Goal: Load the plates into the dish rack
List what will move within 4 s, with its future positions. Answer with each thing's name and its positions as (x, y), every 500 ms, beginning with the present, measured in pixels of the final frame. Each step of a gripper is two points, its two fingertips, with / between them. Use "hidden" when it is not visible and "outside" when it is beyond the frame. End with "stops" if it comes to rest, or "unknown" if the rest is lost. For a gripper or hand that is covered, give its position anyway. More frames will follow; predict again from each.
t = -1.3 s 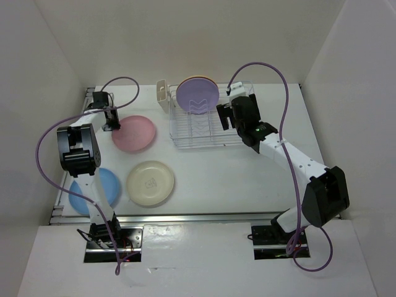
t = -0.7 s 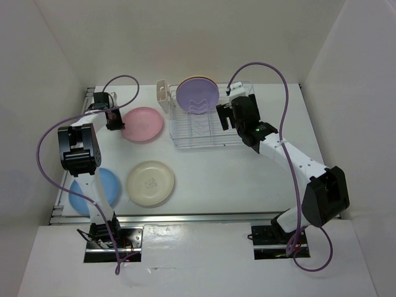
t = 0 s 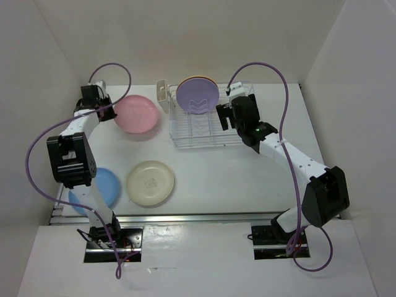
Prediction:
pink plate: (136, 114) (159, 85) (190, 82) (203, 86) (200, 98) (199, 100) stops
robot's left gripper: (114, 115)/(114, 115) (109, 71)/(109, 71) (181, 74)/(181, 74) (189, 72)/(189, 72) (187, 88)/(187, 88) (180, 82)/(190, 99) (155, 83)/(171, 97) (135, 144)/(151, 153) (133, 157)/(146, 165)

